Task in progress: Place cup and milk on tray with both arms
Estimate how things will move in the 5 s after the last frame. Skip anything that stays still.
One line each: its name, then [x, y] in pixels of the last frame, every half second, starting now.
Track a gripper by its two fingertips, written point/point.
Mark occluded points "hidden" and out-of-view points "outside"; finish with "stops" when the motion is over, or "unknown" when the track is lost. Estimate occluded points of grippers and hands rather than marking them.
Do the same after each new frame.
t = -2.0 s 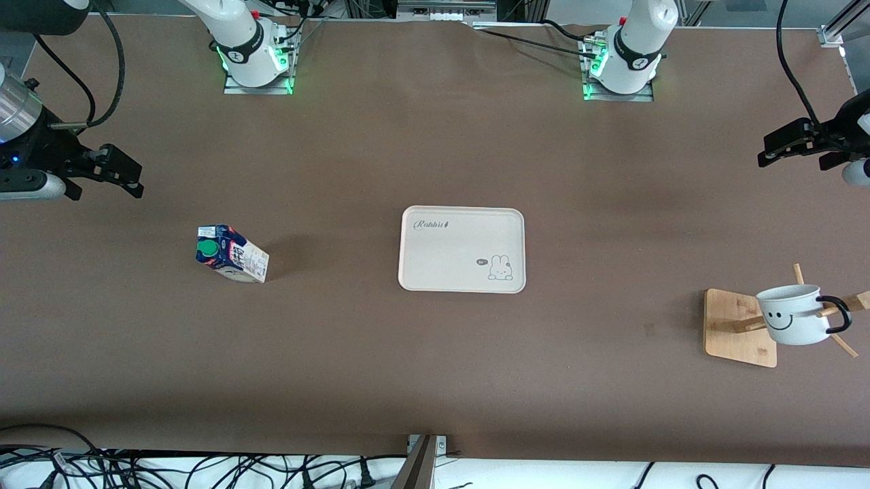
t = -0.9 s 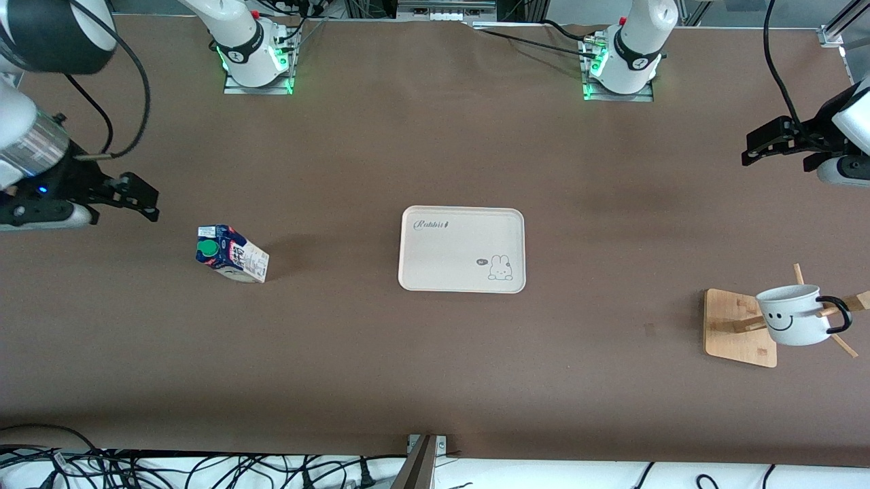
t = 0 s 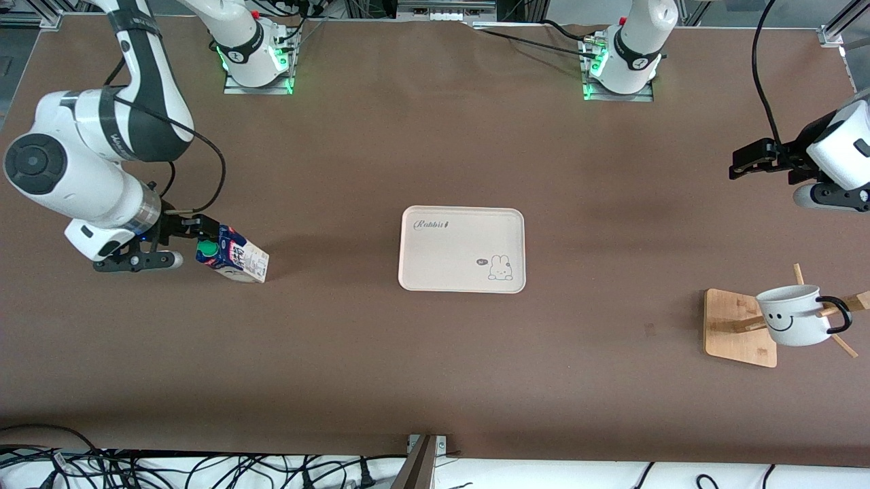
milk carton with green cap: [232, 254] [250, 255] [268, 257] [299, 255] [400, 240] [420, 238] stops
robot's left gripper: [731, 175]/[785, 181] [704, 226]/[754, 232] [710, 256]/[759, 260] [705, 261]/[752, 263] [757, 258]/[804, 254] [748, 264]/[793, 259] [736, 265]/[781, 261] [736, 274]/[782, 270] [734, 281]/[776, 274] [732, 285]/[770, 277] [734, 287]/[768, 276]
robot's right gripper: [168, 240]/[213, 238] [187, 247]/[227, 245] [203, 247]/[228, 246] [270, 233]/[297, 233] [387, 212]/[413, 214] [407, 214]/[432, 216] [399, 219]/[437, 222] [374, 217]/[419, 221] [261, 214]/[312, 214] [190, 191]/[243, 188] [124, 181]/[178, 175]

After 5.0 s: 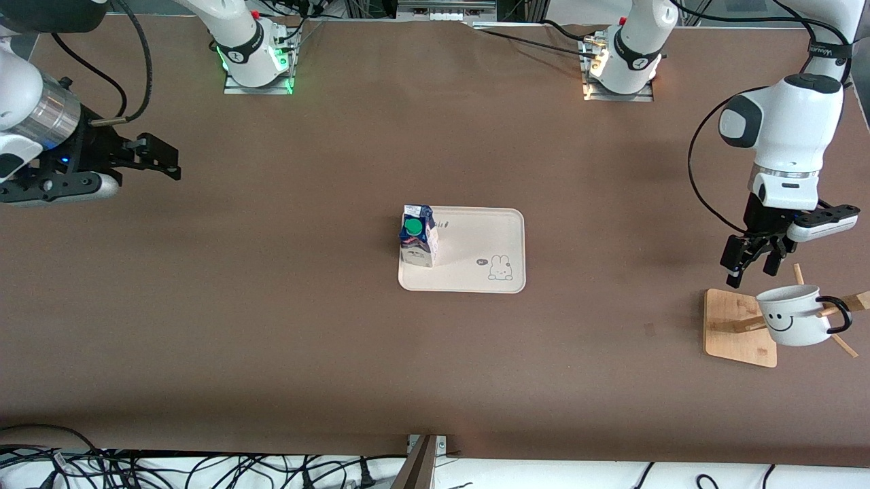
white smiley mug: [797, 315] [797, 315] [797, 315] [797, 315] [797, 315] [798, 317] [809, 329] [819, 331] [815, 331] [780, 326] [755, 309]
robot's left gripper: [734, 287]/[768, 276] [737, 288]/[769, 276] [742, 299]/[775, 287] [752, 311]/[785, 298] [765, 319]/[797, 304] [768, 323]/[801, 309] [776, 326]/[791, 320] [779, 324]/[782, 323] [774, 324]/[777, 322] [742, 314]/[745, 313] [724, 294]/[728, 293]
robot's right gripper: [123, 181]/[177, 175] [109, 167]/[164, 161] [108, 171]/[163, 165] [99, 172]/[155, 167] [98, 175]/[154, 171] stops

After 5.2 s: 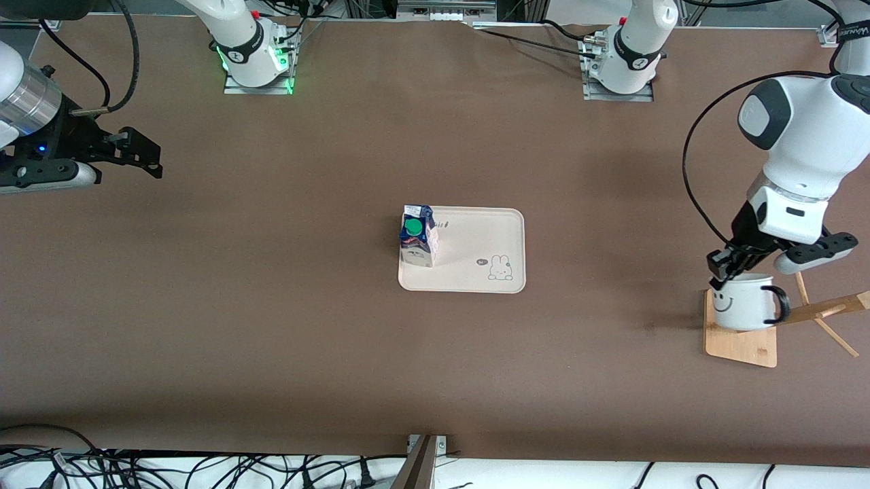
white smiley mug: [746, 303] [675, 281] [621, 262] [597, 251] [584, 234] [580, 215] hidden hidden hidden hidden hidden
robot's left gripper: [714, 287]/[717, 286] [652, 261]/[655, 261] [607, 236]/[611, 237] [578, 222]/[582, 224] [575, 206]/[578, 206] [576, 185]/[580, 186] [569, 179]/[573, 180] [536, 182]/[539, 183] [512, 207]/[515, 208] [509, 218]/[512, 219] [507, 226]/[510, 227]

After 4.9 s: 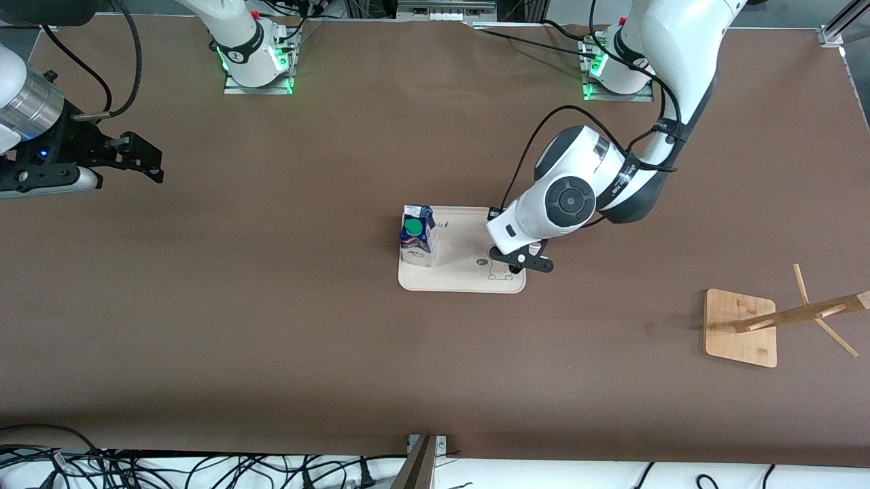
robot's left gripper: [507, 225]/[510, 225] [506, 228]/[509, 229] [506, 231]/[509, 232] [498, 229]/[501, 230] [501, 214]/[504, 215] [502, 212]/[505, 212] [491, 213]/[494, 214] [481, 219]/[496, 224] [480, 235]/[518, 245] [552, 241]/[597, 246] [715, 257]/[769, 256]

